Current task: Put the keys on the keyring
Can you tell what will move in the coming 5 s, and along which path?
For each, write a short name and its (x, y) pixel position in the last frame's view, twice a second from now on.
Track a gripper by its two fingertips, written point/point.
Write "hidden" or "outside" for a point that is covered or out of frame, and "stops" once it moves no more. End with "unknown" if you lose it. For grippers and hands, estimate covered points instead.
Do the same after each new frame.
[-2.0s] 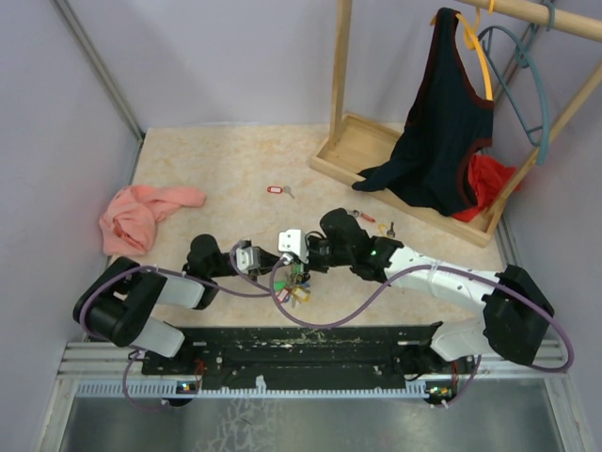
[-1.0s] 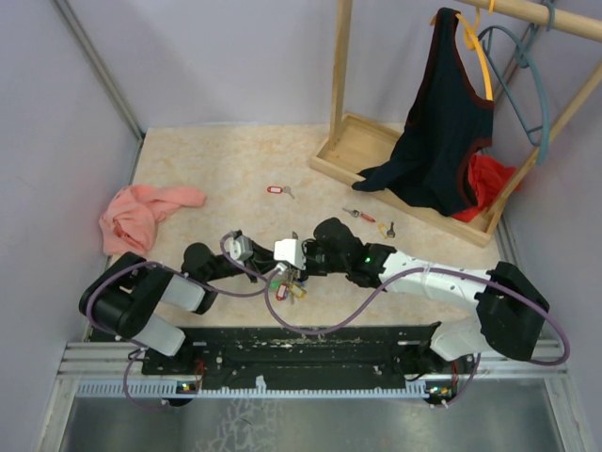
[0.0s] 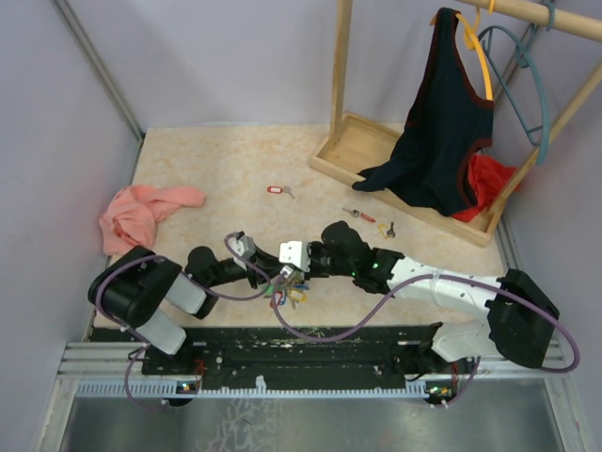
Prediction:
robot's left gripper: (288, 263)/(289, 267) (293, 259)/(293, 266) (296, 264)/(295, 269) (298, 265)/(298, 269) (296, 268)/(296, 273) (293, 269)/(294, 274) (293, 268)/(293, 273) (292, 268)/(293, 273) (292, 269)/(292, 274) (298, 268)/(298, 274) (304, 267)/(304, 274)
robot's right gripper: (297, 260)/(297, 259) (297, 261)/(297, 260) (297, 262)/(297, 261) (297, 263)/(297, 262) (312, 277)/(315, 272) (321, 300)/(331, 289) (316, 298)/(328, 287) (319, 296)/(324, 291) (329, 288)/(329, 288) (332, 282)/(333, 281) (332, 268)/(333, 267)

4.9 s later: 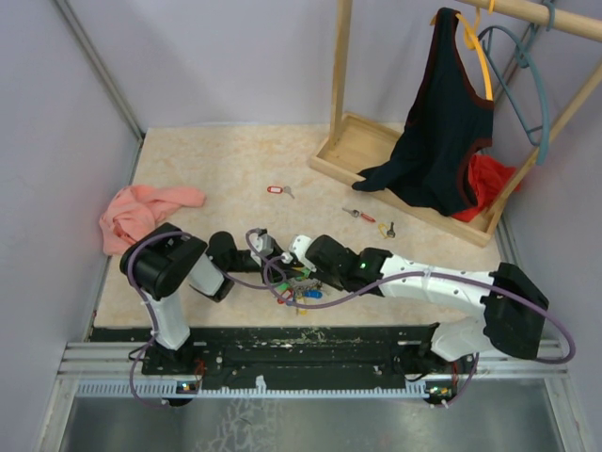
keyring with colourful tagged keys: (299, 285) (302, 283) (303, 282) (303, 282) (303, 282) (303, 282) (303, 282) (302, 282) (304, 281) (315, 277) (315, 278)
robot's left gripper: (304, 267)/(304, 274) (304, 265)/(304, 272) (309, 262)/(309, 267) (311, 261)/(310, 268) (311, 258)/(311, 264) (313, 260)/(313, 260) (311, 260)/(311, 260) (307, 259)/(307, 259) (305, 262)/(305, 262) (306, 259)/(307, 267) (310, 251)/(311, 258)
robot's right gripper: (333, 271)/(333, 270) (329, 261)/(329, 260) (320, 256)/(320, 255) (316, 256)/(316, 255) (316, 255)/(316, 254) (315, 256)/(316, 255) (322, 256)/(322, 255) (328, 263)/(328, 262) (323, 257)/(324, 256) (320, 249)/(320, 248) (319, 251)/(319, 250)

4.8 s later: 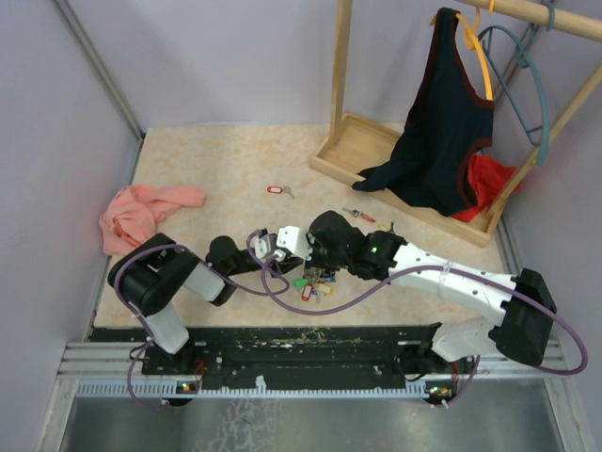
robot's right gripper: (319, 251)/(319, 250) (317, 251)/(317, 251) (325, 257)/(326, 256) (334, 267)/(334, 266) (324, 249)/(324, 248) (321, 251)/(321, 250) (317, 252)/(317, 251) (321, 254)/(321, 253) (327, 262)/(328, 261) (325, 264)/(325, 263) (320, 268)/(321, 267)

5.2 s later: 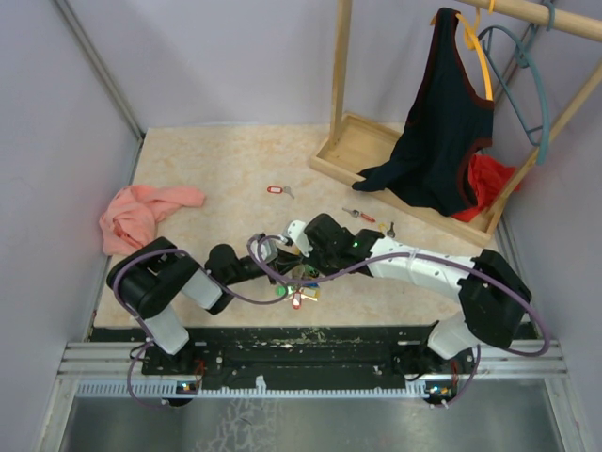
robot's left gripper: (306, 258)/(306, 258) (304, 259)/(304, 259) (303, 258)/(304, 262) (305, 259)/(306, 264) (305, 254)/(307, 264) (303, 256)/(305, 265) (299, 260)/(302, 270) (296, 268)/(298, 274) (299, 264)/(301, 268) stops
robot's right gripper: (320, 267)/(321, 267) (317, 258)/(317, 258) (313, 259)/(313, 258) (311, 259)/(312, 258) (310, 258)/(310, 257) (310, 264)/(310, 263) (308, 264)/(309, 263) (308, 263)/(308, 262) (306, 263)/(307, 263) (304, 266)/(304, 265) (308, 264)/(309, 263)

